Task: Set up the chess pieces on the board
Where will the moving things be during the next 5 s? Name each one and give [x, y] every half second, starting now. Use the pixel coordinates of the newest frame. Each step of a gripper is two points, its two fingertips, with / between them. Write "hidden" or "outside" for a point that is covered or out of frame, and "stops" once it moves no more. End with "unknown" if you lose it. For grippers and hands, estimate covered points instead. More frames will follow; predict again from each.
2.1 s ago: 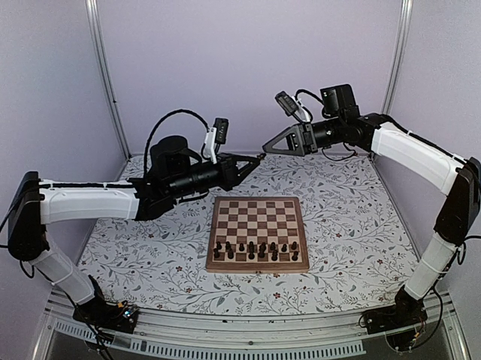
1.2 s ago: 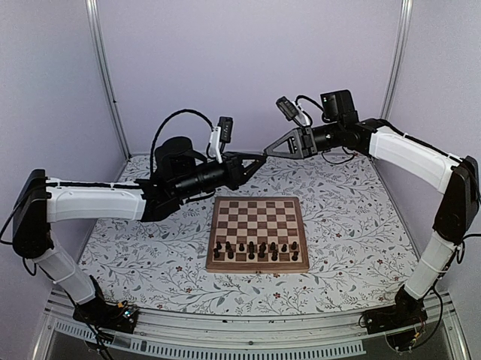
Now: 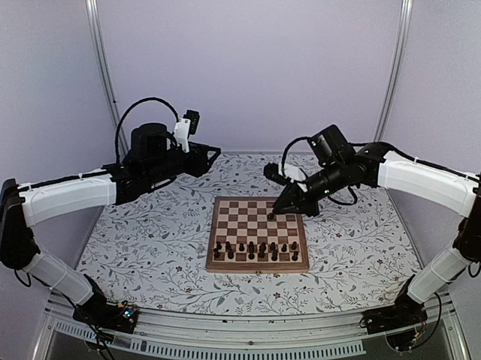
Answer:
dark chess piece: [271, 215] [280, 253] [285, 258] stops
robot's left gripper: [210, 149]/[221, 152] [208, 157]/[219, 160] [211, 161]/[221, 163] [212, 162]/[222, 165] [213, 163]/[223, 165] [214, 162]/[224, 165] [212, 162]/[222, 165] [206, 156]/[217, 161] [203, 160]/[215, 165] [209, 172]/[225, 184] [238, 213]/[243, 221]
robot's right gripper: [274, 211]/[274, 208] [282, 253]/[281, 250] [286, 258]/[285, 254] [285, 256]/[285, 253] [285, 255]/[285, 251] [286, 254]/[286, 242] [308, 203]/[311, 192] [326, 190]/[331, 181] [338, 167]/[348, 159] [360, 150]/[377, 146] [351, 190]/[359, 181]

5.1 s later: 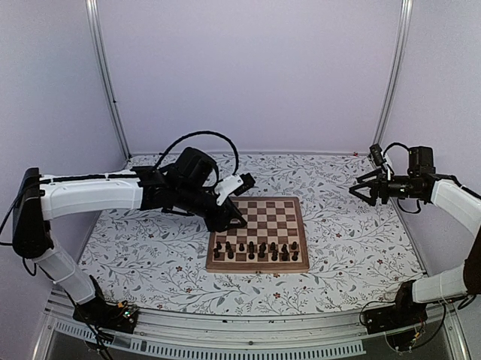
robot's left gripper: [241, 217]/[246, 225] [263, 232]/[265, 237] [263, 237]/[266, 244] [264, 242]/[267, 248] [265, 244]/[267, 249] [266, 244]/[268, 249] [266, 239]/[269, 246] [265, 243]/[268, 250] [265, 246]/[267, 251] [265, 247]/[267, 252] [262, 226]/[266, 237]
robot's right gripper: [351, 190]/[358, 180] [351, 191]/[357, 179] [351, 192]/[357, 180] [351, 192]/[357, 180] [351, 192]/[357, 180] [351, 193]/[357, 180] [351, 193]/[357, 180] [351, 193]/[357, 181] [351, 193]/[357, 181] [351, 193]/[357, 181] [340, 197]/[345, 185]

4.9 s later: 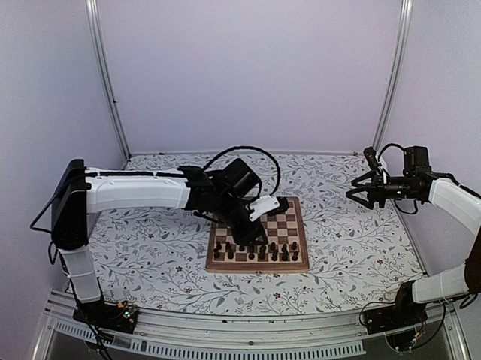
dark chess piece: [285, 256] [285, 256] [285, 256] [285, 256] [285, 256] [264, 215] [234, 238] [237, 250] [240, 254] stops
robot's left gripper: [263, 234]/[266, 244] [232, 186]/[244, 200] [220, 172]/[236, 184] [219, 171]/[235, 184] [219, 171]/[235, 184] [214, 167]/[230, 179] [177, 138]/[197, 144] stops
robot's right gripper: [347, 194]/[352, 183] [301, 227]/[301, 213] [293, 255]/[291, 241] [287, 256]/[285, 246] [285, 255]/[285, 253] [267, 216]/[267, 214] [231, 235]/[231, 232] [236, 248]/[236, 245] [240, 253]/[239, 250] stops

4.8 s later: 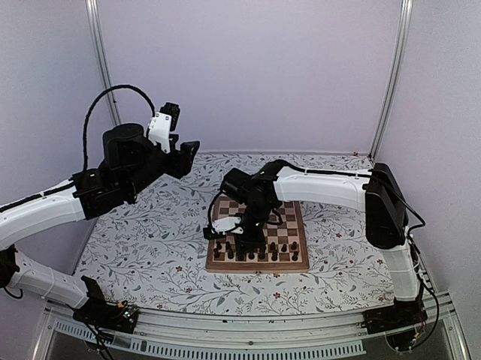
dark chess piece: [240, 256] [240, 256] [240, 256] [240, 256] [241, 256] [244, 256] [251, 256] [276, 258] [286, 259] [286, 259] [249, 248]
wooden chessboard: [257, 234] [257, 234] [257, 234] [257, 234] [258, 234] [261, 234] [269, 235] [295, 238] [304, 239] [304, 239] [276, 235]
robot's left gripper: [178, 138]/[198, 144] [178, 138]/[198, 145] [179, 139]/[199, 146] [183, 150]/[203, 156] [189, 181]/[195, 182] [199, 212]/[199, 212] [222, 226]/[222, 226] [253, 227]/[254, 227] [243, 208]/[248, 209] [199, 206]/[204, 208] [189, 196]/[195, 198]
robot's right gripper: [239, 255]/[239, 252] [241, 259]/[239, 249] [249, 239]/[248, 225] [300, 204]/[305, 190] [317, 221]/[323, 210] [314, 217]/[321, 205] [314, 218]/[321, 206] [328, 209]/[337, 198] [343, 200]/[353, 191] [356, 243]/[364, 232] [325, 259]/[327, 248]

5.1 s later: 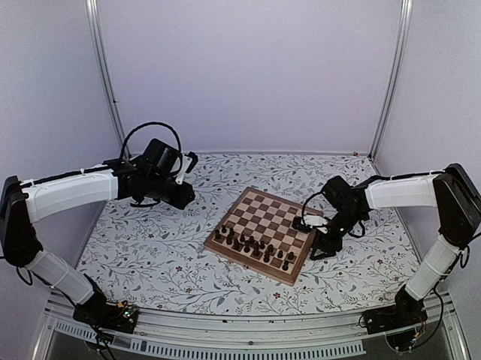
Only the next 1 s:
dark chess piece: [236, 245] [224, 239] [224, 239]
wooden chessboard: [266, 234] [256, 232] [256, 232]
robot's left gripper: [187, 195]/[193, 198] [169, 184]/[178, 187] [142, 165]/[170, 171]
robot's right gripper: [312, 258]/[313, 247] [315, 224]/[319, 214] [362, 157]/[380, 149]

